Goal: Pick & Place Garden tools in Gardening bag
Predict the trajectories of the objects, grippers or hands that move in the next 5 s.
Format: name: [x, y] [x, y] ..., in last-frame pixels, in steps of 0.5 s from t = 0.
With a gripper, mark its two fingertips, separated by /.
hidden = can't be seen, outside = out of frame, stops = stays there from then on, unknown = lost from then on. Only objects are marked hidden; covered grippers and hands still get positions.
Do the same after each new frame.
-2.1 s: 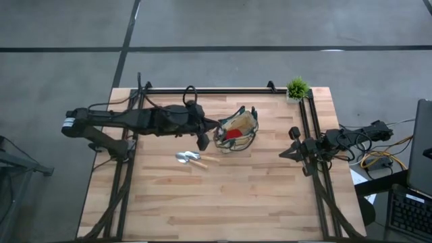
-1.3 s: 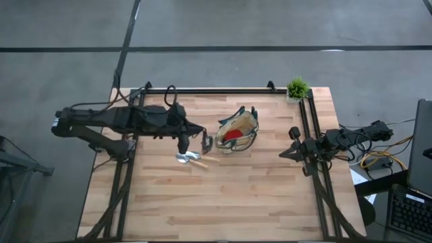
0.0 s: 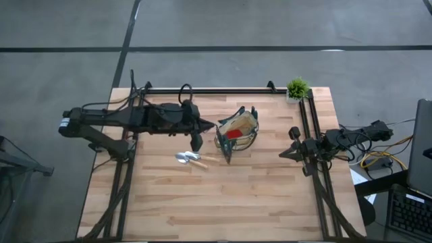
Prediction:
dark green pruning shears: [223, 144] [209, 143] [211, 137] [212, 131] [214, 126] [215, 124] [214, 126] [216, 128] [218, 131] [221, 135] [225, 137]
robot's left gripper: [213, 123]/[213, 123] [204, 133]/[204, 133] [201, 136]/[201, 136] [207, 118]/[207, 118] [208, 110]/[208, 110] [210, 112]/[210, 112] [211, 115]/[211, 115] [213, 117]/[213, 117] [219, 120]/[219, 120] [222, 122]/[222, 122] [223, 127]/[223, 127]

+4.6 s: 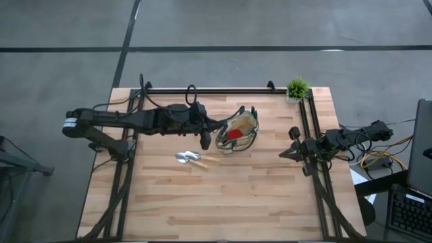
dark green pruning shears: [222, 136] [225, 137] [229, 138] [231, 141] [220, 142] [219, 138] [220, 133] [221, 128] [223, 129] [225, 131] [225, 132]
robot's left gripper: [222, 124]/[222, 124] [223, 128]/[223, 128] [226, 128]/[226, 128] [224, 128]/[224, 128] [216, 131]/[216, 131] [214, 120]/[214, 120] [220, 117]/[220, 117] [220, 113]/[220, 113] [226, 113]/[226, 113] [228, 115]/[228, 115] [229, 116]/[229, 116]

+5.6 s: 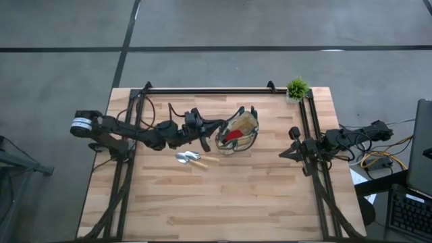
dark green pruning shears: [221, 134] [223, 134] [229, 137] [232, 137] [232, 133] [232, 130] [234, 127] [236, 125] [238, 124] [233, 127] [227, 132]
robot's left gripper: [222, 121]/[222, 121] [223, 121]/[223, 121] [231, 123]/[231, 123] [238, 121]/[238, 121] [237, 116]/[237, 116] [238, 112]/[238, 112] [237, 109]/[237, 109] [238, 104]/[238, 104] [244, 107]/[244, 107] [239, 110]/[239, 110] [228, 118]/[228, 118]

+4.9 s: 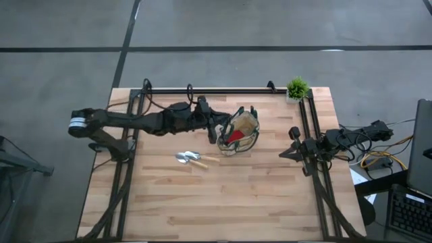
dark green pruning shears: [227, 130] [227, 135] [227, 136] [225, 138] [219, 139] [215, 139] [218, 142] [221, 144] [213, 134] [209, 127] [207, 122]
robot's left gripper: [229, 114]/[229, 114] [228, 120]/[228, 120] [227, 123]/[227, 123] [219, 125]/[219, 125] [211, 132]/[211, 132] [204, 131]/[204, 131] [206, 130]/[206, 130] [213, 133]/[213, 133] [205, 118]/[205, 119] [197, 107]/[197, 107] [193, 104]/[193, 104]

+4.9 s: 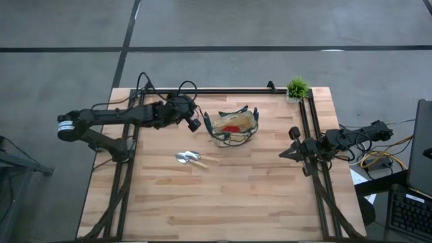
wooden-handled trowel: [190, 160] [190, 160] [190, 160] [190, 160] [190, 160] [192, 160] [194, 161] [195, 160] [197, 167] [210, 171] [222, 176]
robot's left gripper: [196, 105]/[196, 105] [194, 108]/[195, 109] [190, 113]/[194, 119] [186, 142]/[188, 149] [185, 148]/[186, 154] [189, 151]/[189, 156] [194, 148]/[194, 153] [201, 149]/[201, 153] [210, 157]/[210, 157] [211, 165]/[211, 165] [213, 173]/[213, 173]

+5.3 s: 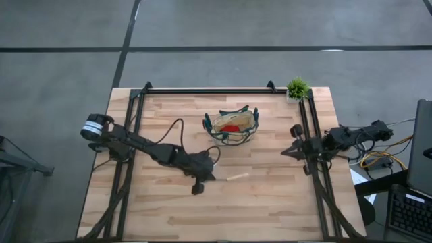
robot's left gripper: [215, 180]/[215, 180] [216, 178]/[216, 178] [213, 177]/[213, 177] [212, 178]/[212, 178] [212, 179]/[212, 179] [213, 180]/[213, 180] [214, 180]/[214, 180] [217, 179]/[217, 180] [217, 176]/[216, 182] [221, 176]/[220, 183] [218, 167]/[217, 173]
robot's right gripper: [281, 154]/[281, 154] [277, 153]/[277, 153] [253, 164]/[253, 164] [229, 173]/[229, 168] [219, 179]/[219, 173] [220, 180]/[219, 173] [219, 179]/[219, 175] [219, 179]/[219, 179] [223, 176]/[223, 176] [232, 171]/[232, 171] [237, 169]/[237, 169]

